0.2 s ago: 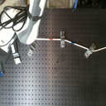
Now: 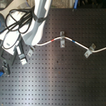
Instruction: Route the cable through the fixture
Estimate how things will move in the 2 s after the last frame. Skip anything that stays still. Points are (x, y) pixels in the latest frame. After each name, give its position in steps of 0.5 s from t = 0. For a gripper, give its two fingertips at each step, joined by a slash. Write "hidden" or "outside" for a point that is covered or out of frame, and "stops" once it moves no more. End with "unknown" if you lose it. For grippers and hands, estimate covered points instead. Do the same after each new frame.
white cable with colored bands: (54, 40) (54, 40) (54, 44) (54, 45) (54, 45)
robot's right gripper: (23, 38)/(23, 37) (24, 39)/(24, 38) (29, 42)/(29, 41) (30, 45)/(31, 44) (27, 44)/(28, 43)

